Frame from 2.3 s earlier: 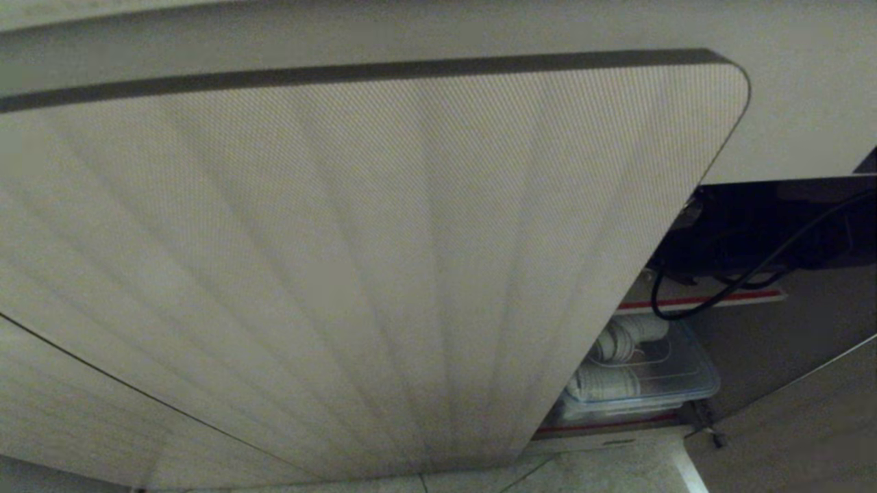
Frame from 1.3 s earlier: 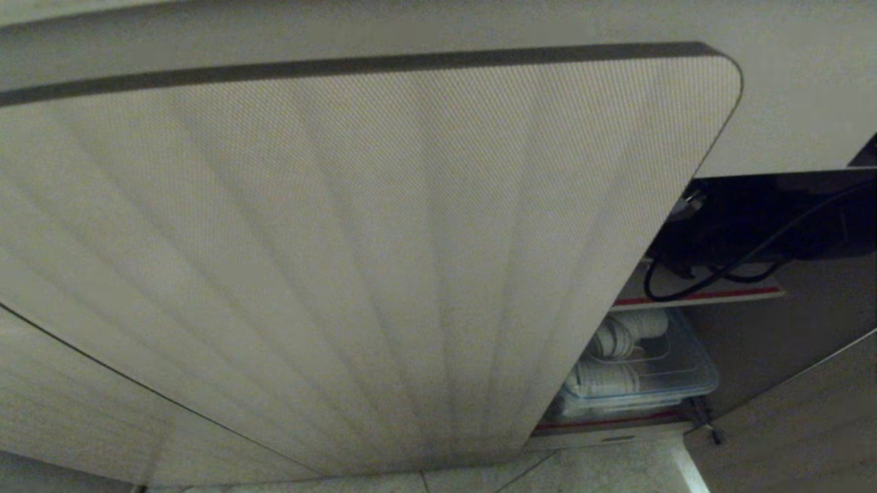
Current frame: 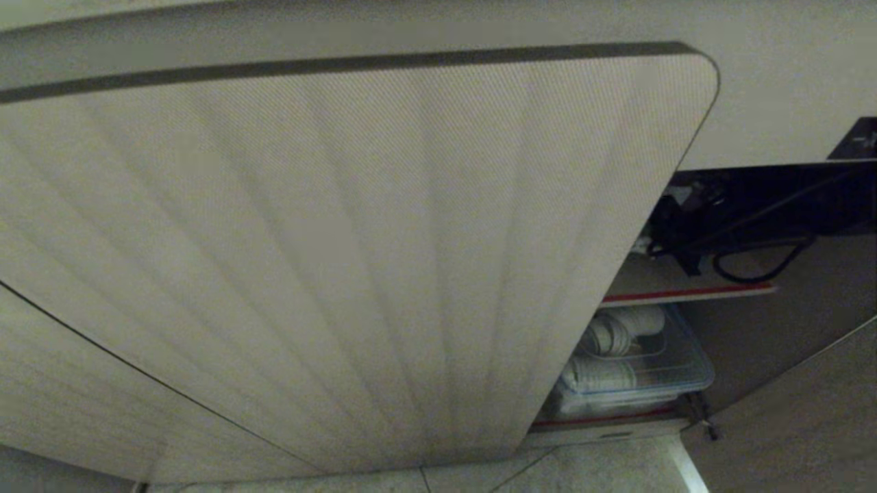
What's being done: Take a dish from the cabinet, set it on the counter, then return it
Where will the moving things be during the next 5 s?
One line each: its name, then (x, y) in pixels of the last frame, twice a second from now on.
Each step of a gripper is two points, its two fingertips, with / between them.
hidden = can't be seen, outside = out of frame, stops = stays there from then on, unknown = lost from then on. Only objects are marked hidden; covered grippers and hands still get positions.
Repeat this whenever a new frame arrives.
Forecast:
white bowl: hidden hidden (612, 248) (618, 258) (624, 269) (631, 282) (638, 294) (643, 301) (655, 320) (675, 353) (705, 399)
robot's right gripper: (625, 228)/(628, 231) (625, 224)/(627, 227) (629, 255)/(631, 258) (630, 257)/(633, 260) (638, 278)/(641, 281) (643, 298)/(647, 301) (646, 311)/(649, 313) (650, 312)/(654, 315) (662, 330)/(665, 332) (682, 360)/(686, 362) (716, 402)/(720, 403)

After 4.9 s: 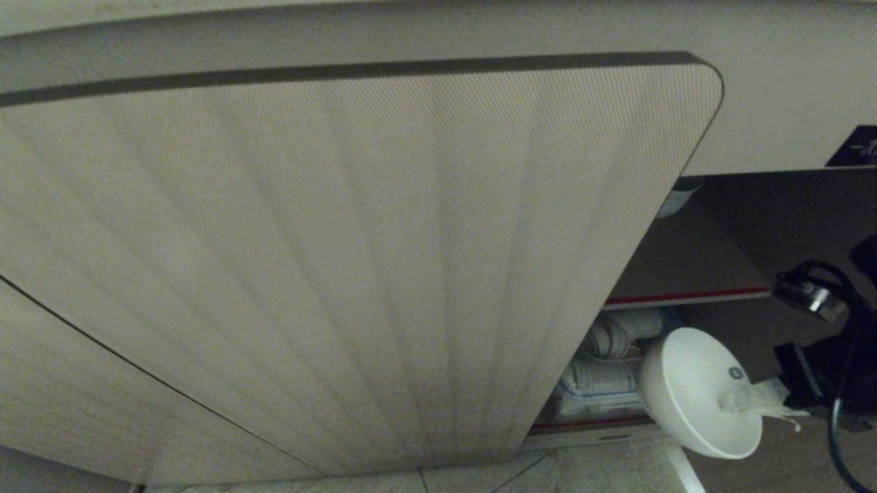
white bowl: (700, 393) (734, 440) (763, 475) (784, 492) (794, 492) hidden (787, 492) stops
robot's right gripper: (711, 397)/(715, 398) (748, 439)/(753, 439) (781, 457)/(786, 455) (801, 489)/(806, 487) outside outside outside stops

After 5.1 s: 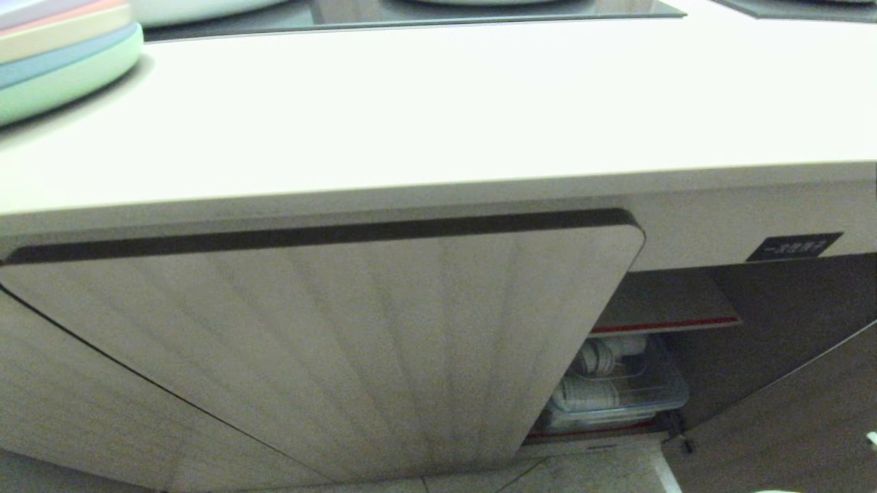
robot's right gripper: outside outside outside outside outside outside outside outside outside outside/(810, 491) (816, 470)/(820, 468)

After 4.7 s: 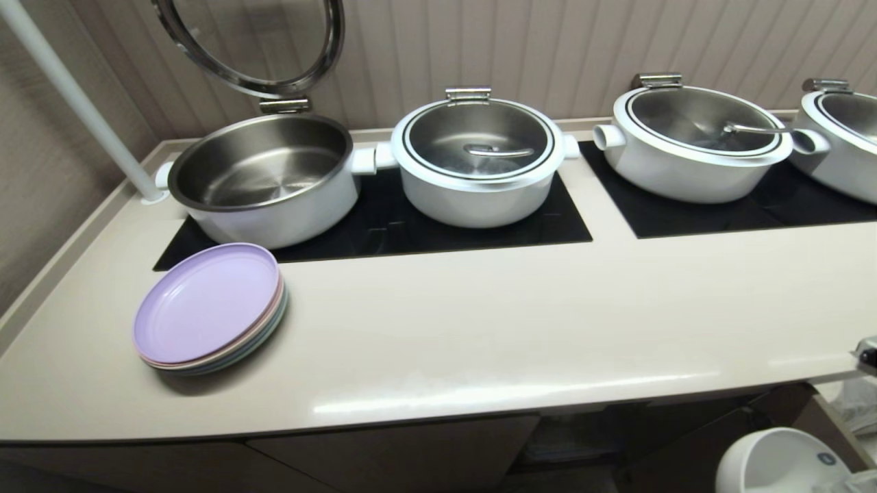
white bowl: (791, 492) (787, 461) (754, 392) (728, 340) (696, 320) (685, 320) (680, 321) (678, 323) stops
robot's right gripper: (808, 484)/(812, 481) (809, 452)/(813, 450) (771, 383)/(776, 382) (747, 335)/(752, 335) (715, 322)/(720, 323) (703, 323)/(708, 323) (700, 325)/(705, 325) stops

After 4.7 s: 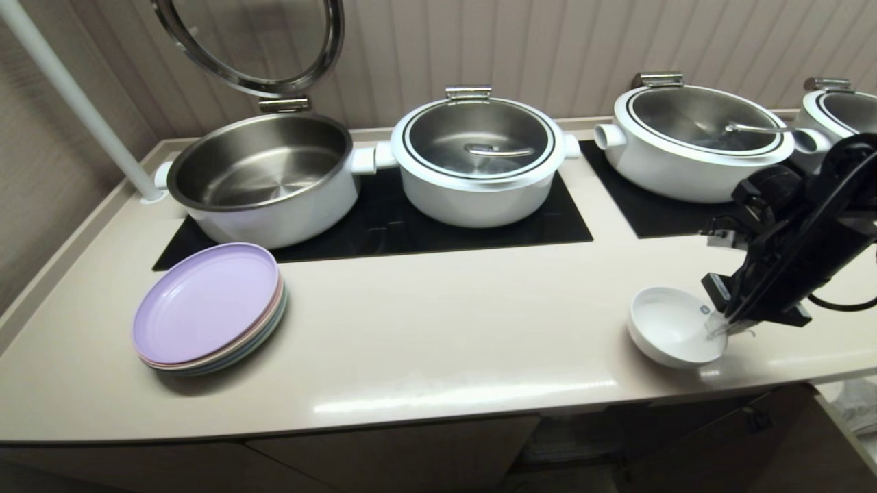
robot's right gripper: (697, 330)/(702, 331) (697, 330)/(702, 331) (688, 329)/(711, 333) (672, 322)/(721, 331) (666, 317)/(725, 327) (664, 314)/(727, 325) (660, 306)/(723, 319) (661, 300)/(724, 313) (668, 288)/(732, 301) (675, 273)/(740, 287) (690, 274)/(757, 287)

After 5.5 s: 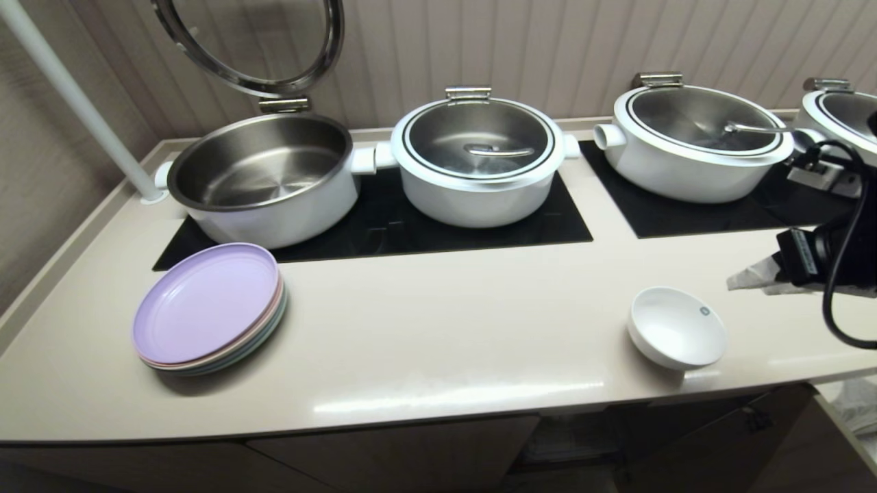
robot's right gripper: (723, 279)/(759, 284) (761, 289)/(764, 289) (809, 328)/(812, 327) (839, 358)/(841, 358) outside outside outside stops

